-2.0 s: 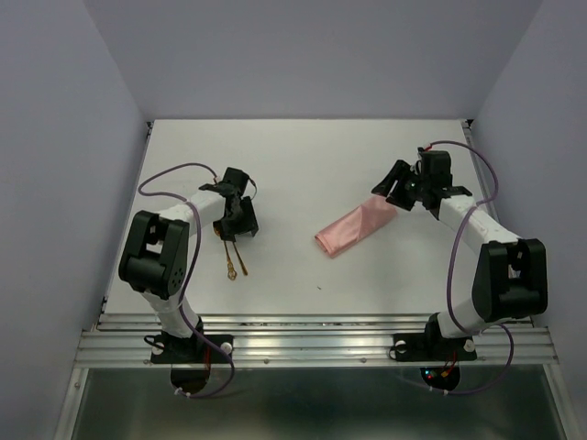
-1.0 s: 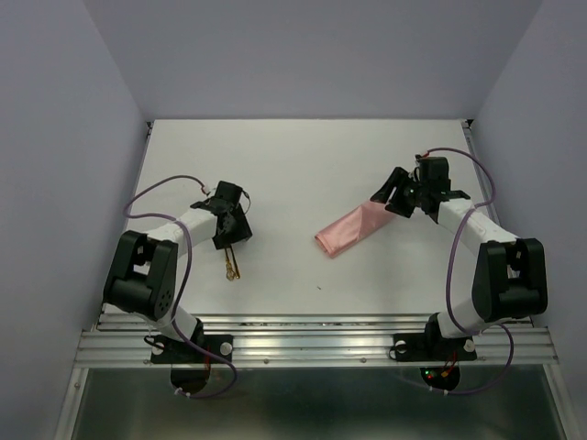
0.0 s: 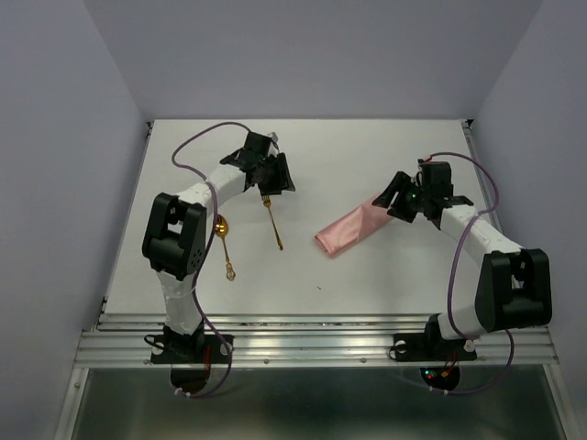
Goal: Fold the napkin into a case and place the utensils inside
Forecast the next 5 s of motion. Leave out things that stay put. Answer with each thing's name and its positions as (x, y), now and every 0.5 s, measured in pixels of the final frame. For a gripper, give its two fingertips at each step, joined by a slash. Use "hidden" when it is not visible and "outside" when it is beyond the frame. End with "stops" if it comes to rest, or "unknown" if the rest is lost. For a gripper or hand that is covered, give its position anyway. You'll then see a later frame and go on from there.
gold fork: (272, 221) (267, 225) (261, 229) (257, 234) (256, 235) (256, 213) (250, 201) (249, 201) (249, 198) (278, 207) (300, 221)
robot's left gripper: (281, 192)/(293, 189) (278, 195)/(290, 192) (248, 212)/(261, 209) (247, 226)/(262, 226) (264, 248)/(277, 250) (281, 207)/(296, 208) (250, 192)/(270, 192) (243, 200)/(255, 200) (251, 200)/(251, 200) (280, 207)/(280, 207) (302, 222)/(302, 222)
robot's right gripper: (373, 203)/(386, 211) (373, 204)/(386, 213) (373, 205)/(386, 214) (373, 205)/(386, 214) (372, 205)/(386, 214) (372, 209)/(386, 218) (372, 211)/(386, 219) (372, 211)/(385, 219) (372, 211)/(385, 220) (376, 205)/(392, 215) (391, 194)/(399, 200)

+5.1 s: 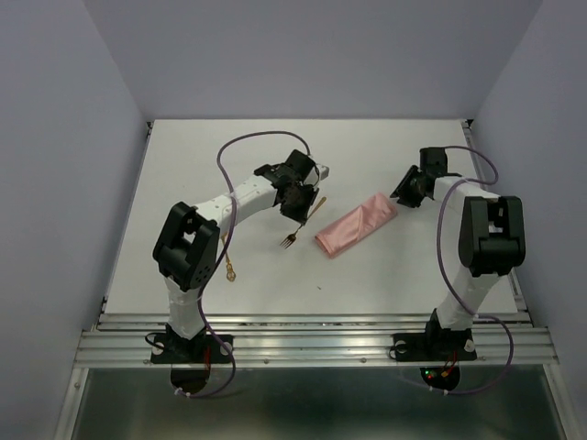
pink napkin: (356, 225) (355, 226) (350, 230) (347, 231) (347, 231) (347, 231) (346, 231) (344, 230) stops
gold fork: (303, 223) (321, 227) (326, 235) (322, 241) (322, 241) (322, 241) (321, 239) (316, 233) (288, 220) (267, 219) (253, 219)
robot's left gripper: (305, 223)/(305, 223) (327, 229)/(327, 229) (327, 234)/(327, 234) (323, 237)/(323, 237) (319, 236)/(324, 240) (320, 240)/(325, 244) (322, 242)/(322, 242) (319, 233)/(319, 233) (284, 212)/(284, 212) (251, 211)/(270, 220) (249, 207)/(268, 208)
robot's right gripper: (391, 196)/(396, 200) (386, 198)/(388, 200) (371, 200)/(373, 202) stops

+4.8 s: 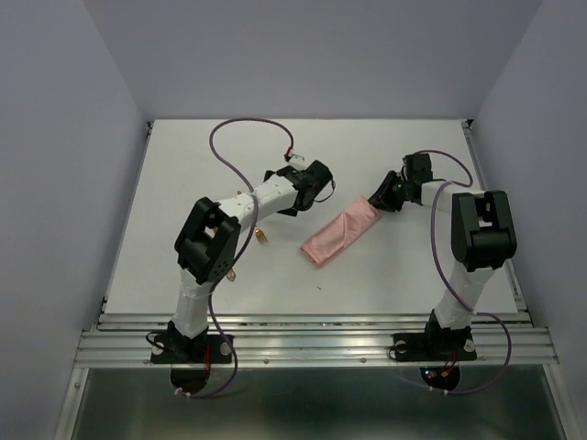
gold fork: (253, 219) (253, 219) (255, 219) (264, 212) (277, 203) (315, 234) (316, 244) (319, 239) (321, 237) (314, 244) (311, 242)
robot's left gripper: (258, 204)/(276, 209) (244, 221)/(257, 218) (253, 220)/(261, 217) (256, 219)/(256, 219) (279, 203)/(279, 203) (316, 235)/(316, 235) (317, 246)/(317, 246) (318, 241)/(318, 241) (321, 239)/(321, 239) (315, 246)/(315, 246) (311, 242)/(311, 242)

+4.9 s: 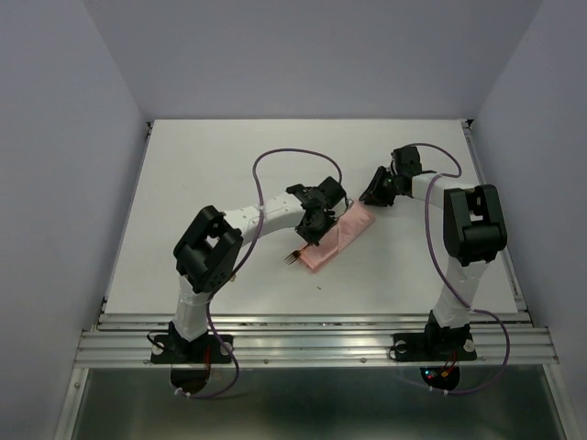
gold fork: (311, 242) (309, 241) (311, 242) (315, 239) (319, 238) (320, 236) (323, 234) stops
robot's left gripper: (312, 243)/(312, 243) (310, 242)/(310, 242) (311, 245)/(311, 245) (317, 241)/(317, 241) (320, 239)/(320, 239) (323, 235)/(323, 235) (326, 235)/(326, 235) (329, 233)/(329, 233) (321, 228)/(330, 233) (296, 206)/(311, 211) (204, 254)/(228, 242)
robot's right gripper: (359, 199)/(363, 202) (359, 199)/(363, 202) (359, 199)/(363, 202) (355, 200)/(359, 203) (350, 202)/(354, 204) (349, 202)/(353, 204) (349, 202)/(353, 204) (349, 202)/(353, 204) (350, 202)/(354, 205) (373, 182)/(387, 191) (374, 195)/(392, 206)

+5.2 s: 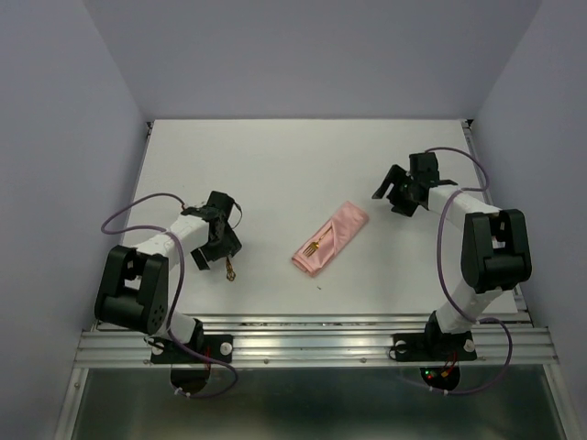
gold spoon: (225, 246) (242, 228) (241, 214) (239, 209) (240, 207) (262, 213) (290, 221) (307, 239) (307, 249) stops
robot's left gripper: (210, 266)/(232, 254) (247, 237)/(265, 228) (261, 186)/(281, 181) (235, 218)/(252, 216) (237, 218)/(244, 216) (246, 217)/(246, 217) (290, 222)/(290, 222) (307, 244)/(307, 244) (305, 256)/(305, 256) (306, 260)/(306, 260) (310, 259)/(310, 259)
robot's right gripper: (373, 197)/(391, 208) (372, 197)/(389, 209) (373, 198)/(390, 210) (372, 198)/(389, 210) (371, 199)/(389, 210) (371, 199)/(388, 210) (368, 196)/(384, 207) (364, 194)/(370, 199) (361, 193)/(366, 198) (358, 193)/(363, 198) (356, 193)/(362, 198)

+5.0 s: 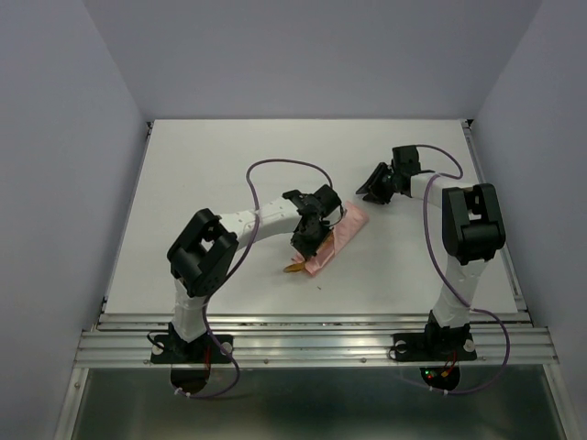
gold spoon: (311, 251) (316, 249) (322, 245) (328, 241) (332, 239) stops
robot's left gripper: (309, 259)/(309, 259) (313, 256)/(313, 256) (319, 253)/(319, 253) (325, 251)/(325, 251) (331, 246)/(331, 246) stops
robot's right gripper: (356, 193)/(362, 198) (352, 194)/(358, 200) (349, 196)/(354, 201) stops

